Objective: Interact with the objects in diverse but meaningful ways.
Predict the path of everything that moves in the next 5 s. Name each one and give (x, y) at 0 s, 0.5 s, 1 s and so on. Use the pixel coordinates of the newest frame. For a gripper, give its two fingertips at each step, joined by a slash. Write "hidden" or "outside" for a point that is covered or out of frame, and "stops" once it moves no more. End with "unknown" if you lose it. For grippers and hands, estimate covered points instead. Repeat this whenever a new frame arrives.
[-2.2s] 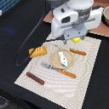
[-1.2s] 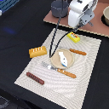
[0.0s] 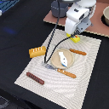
yellow box with cartoon label: (74, 37) (74, 37) (74, 37) (74, 37) hidden (77, 29) (75, 32) (72, 37) (68, 42) hidden hidden
gripper: (73, 34)/(81, 26) (70, 38)/(79, 31) (69, 41)/(78, 34) (68, 43)/(77, 36) (70, 42)/(74, 39) (74, 36)/(78, 33) (77, 28)/(82, 25) (73, 34)/(78, 30) (66, 44)/(72, 40) (64, 57)/(71, 52) (65, 73)/(73, 67)

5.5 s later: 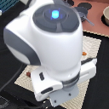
gripper: (62, 89)/(70, 85) (60, 96)/(70, 93) (60, 94)/(80, 89) (61, 82)/(82, 75) (63, 76)/(78, 63) (65, 75)/(75, 59) (66, 70)/(73, 54) (63, 65)/(69, 50) (61, 63)/(66, 49) (59, 62)/(64, 48) (58, 61)/(62, 47)

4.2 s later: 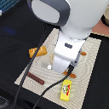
gripper: (60, 63)/(65, 49) (58, 61)/(63, 48) (58, 59)/(62, 46) (57, 53)/(61, 40) (56, 45)/(59, 33) (55, 37)/(58, 26) (52, 35)/(56, 24) (48, 39)/(51, 28) (43, 41)/(46, 30) (45, 40)/(43, 29) (42, 44)/(39, 33)

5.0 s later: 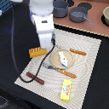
toy bread loaf: (38, 52) (38, 52) (38, 52) (38, 51) (40, 47) (45, 40) (53, 31) (58, 32) (62, 30) (60, 32) (53, 36)
gripper: (42, 44)/(39, 33) (37, 50)/(36, 38) (40, 52)/(37, 40) (39, 54)/(37, 44) (40, 52)/(38, 45) (48, 33)/(45, 28) (57, 27)/(53, 22) (62, 31)/(58, 26) (66, 29)/(62, 24) (63, 32)/(60, 26) (55, 37)/(53, 31)

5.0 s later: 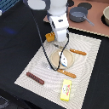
toy bread loaf: (53, 36) (54, 35) (55, 35) stops
white and blue toy fish: (63, 59) (64, 59) (65, 58) stops
gripper: (55, 37)/(53, 31) (55, 36)/(53, 31) (58, 33)/(54, 26) (57, 20)/(52, 13) (55, 16)/(52, 8) (55, 15)/(55, 7) (47, 27)/(51, 17) (35, 40)/(41, 28) (29, 51)/(39, 38) (29, 61)/(42, 48) (26, 74)/(41, 62)

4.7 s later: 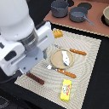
brown toy sausage: (35, 78) (34, 81) (32, 83) (31, 82) (35, 71) (38, 60) (39, 52) (39, 46) (40, 42) (40, 43) (40, 46)
gripper: (28, 66)/(42, 54) (24, 78)/(39, 66) (22, 84)/(36, 73) (22, 84)/(29, 79) (27, 80)/(30, 77) (32, 62)/(35, 60) (34, 47)/(36, 44) (34, 39)/(35, 37) (34, 39)/(36, 37) (37, 40)/(39, 38) (37, 42)/(40, 41)

